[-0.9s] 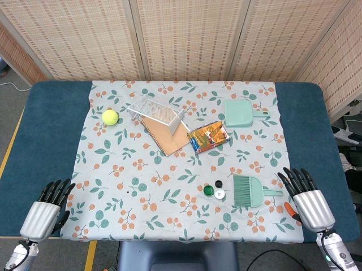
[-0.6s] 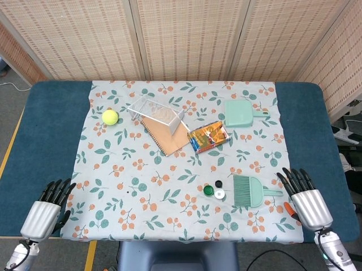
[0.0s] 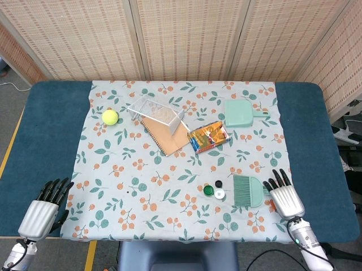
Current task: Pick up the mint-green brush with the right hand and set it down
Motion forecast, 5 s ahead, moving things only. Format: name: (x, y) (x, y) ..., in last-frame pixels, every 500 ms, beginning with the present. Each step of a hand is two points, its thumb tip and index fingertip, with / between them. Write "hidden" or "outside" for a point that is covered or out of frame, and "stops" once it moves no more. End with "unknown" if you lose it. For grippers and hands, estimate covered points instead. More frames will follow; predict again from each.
mint-green brush: (255, 191) (255, 191) (255, 192) (254, 191) (252, 183) (233, 188) (212, 196) (214, 191) (229, 180) (247, 168) (270, 158)
green bottle cap: (209, 191) (209, 191) (209, 191) (209, 191) (209, 191) hidden hidden hidden hidden hidden (258, 148)
right robot hand: (271, 201)/(264, 182) (272, 200)/(267, 183) (272, 199)/(268, 185) (272, 199)/(268, 185) (271, 190)/(267, 177) (250, 188)/(243, 179) (226, 189)/(226, 181) (232, 181)/(232, 172) (251, 170)/(248, 161) (268, 157)/(266, 149) (291, 149)/(289, 141)

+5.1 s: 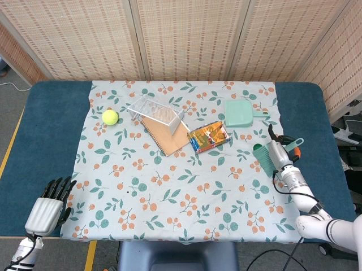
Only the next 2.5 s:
mint-green brush: (275, 156) (254, 160) (222, 191) stops
right robot hand: (296, 148)/(294, 140) (268, 157)/(261, 148) (236, 187)/(229, 179) (236, 192)/(227, 174) (264, 196)/(253, 168) (290, 195)/(287, 165)

